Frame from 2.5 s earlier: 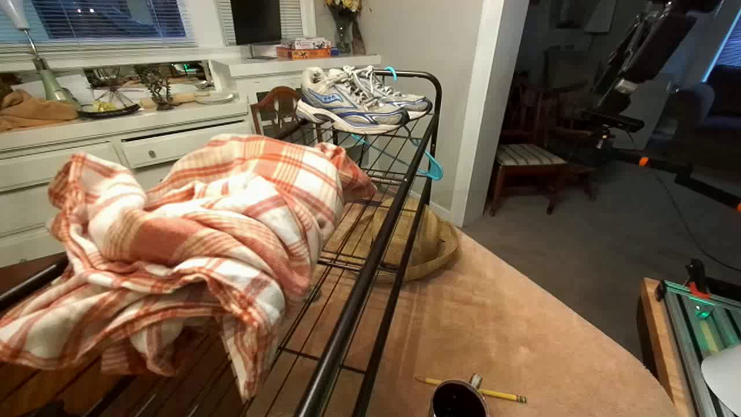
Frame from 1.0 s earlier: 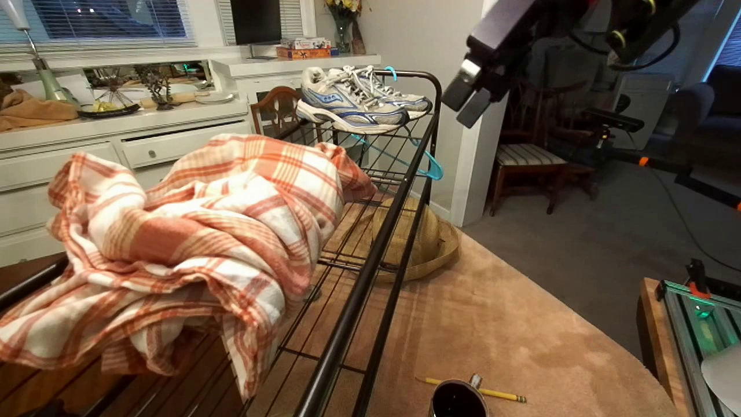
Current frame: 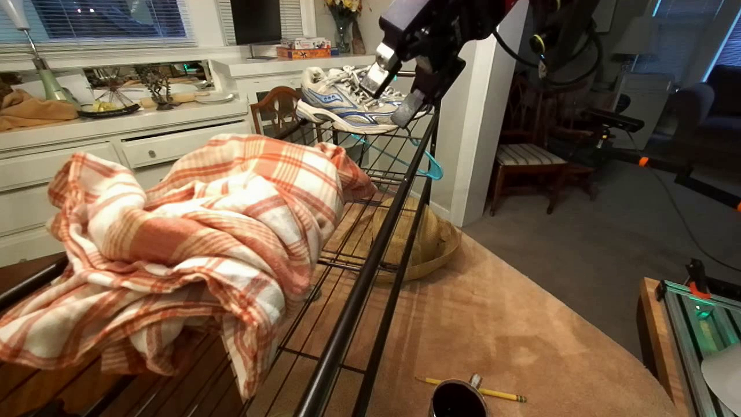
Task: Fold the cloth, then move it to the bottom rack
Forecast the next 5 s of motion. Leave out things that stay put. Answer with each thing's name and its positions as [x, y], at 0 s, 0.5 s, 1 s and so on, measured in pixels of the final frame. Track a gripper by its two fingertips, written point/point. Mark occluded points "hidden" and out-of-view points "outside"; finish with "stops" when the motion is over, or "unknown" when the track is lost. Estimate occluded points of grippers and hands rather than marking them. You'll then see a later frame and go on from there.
orange and white plaid cloth: [197, 249] [197, 249] [196, 250] [185, 259] [192, 245] [205, 223] [242, 184] [246, 172] [236, 185] [224, 225] [214, 247]
gripper: [396, 124]/[369, 95] [362, 153]/[332, 126] [332, 178]/[299, 158] [302, 200]/[279, 191] [279, 166]/[273, 162] [285, 130]/[280, 125] [305, 100]/[301, 95] [287, 73]/[283, 67] [273, 106]/[271, 102] [317, 248]/[321, 251] [302, 286]/[306, 291]

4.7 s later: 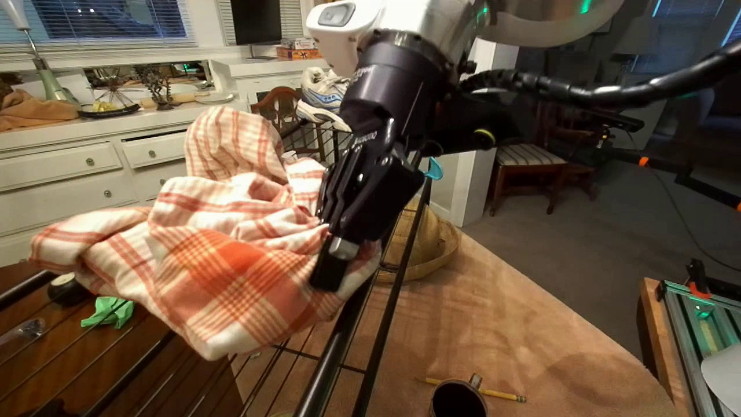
orange and white plaid cloth: [220, 241] [212, 246] [214, 242] [221, 237] [228, 232] [228, 232] [228, 232] [220, 242] [208, 258] [194, 243] [322, 141]
gripper: [318, 278]/[323, 282] [299, 285]/[302, 289] [260, 211]/[259, 214] [283, 83]/[249, 45] [339, 122]/[303, 120] [366, 146]/[323, 146] [353, 166]/[298, 158] [338, 216]/[277, 215] [304, 228]/[268, 228] [273, 211]/[252, 206] [340, 80]/[324, 56]

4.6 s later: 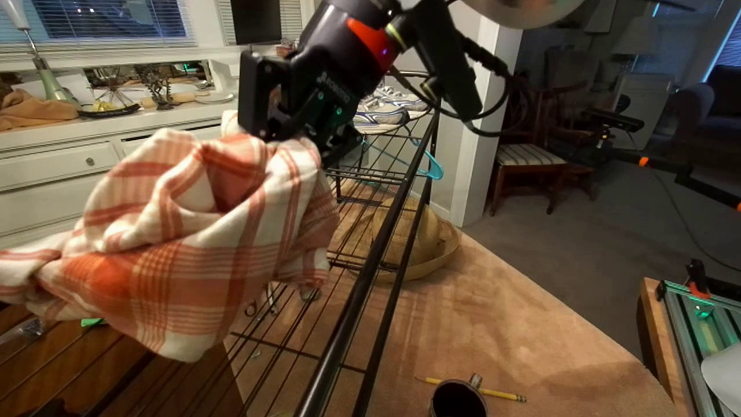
orange and white plaid cloth: [191, 239] [355, 117] [462, 131] [554, 180] [519, 204] [476, 227] [445, 237] [440, 252] [433, 277] [414, 279] [395, 284]
gripper: [271, 196]/[249, 189] [378, 55]/[367, 27] [516, 55]/[520, 29] [541, 142]/[549, 131] [534, 204]/[536, 196] [503, 239]/[499, 230] [461, 217]/[455, 205] [459, 230]/[454, 220] [450, 254]/[445, 249] [426, 255]/[421, 255] [413, 249]/[409, 254]

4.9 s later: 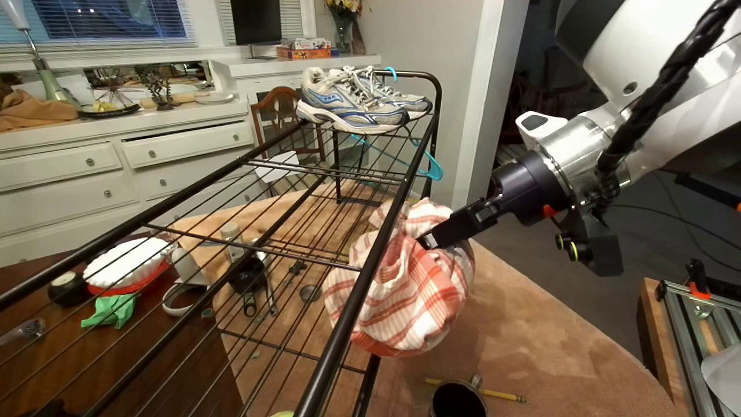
orange and white plaid cloth: [399, 280] [381, 294] [363, 307] [349, 311] [336, 313] [326, 315] [329, 316] stops
gripper: [416, 249]/[411, 252] [403, 263]/[400, 271] [371, 272]/[368, 283] [336, 257]/[331, 268] [335, 265]/[319, 300] [363, 265]/[343, 304] [379, 246]/[369, 277] [407, 212]/[408, 236] [461, 149]/[464, 154] [514, 76]/[505, 65] [527, 63]/[520, 55]

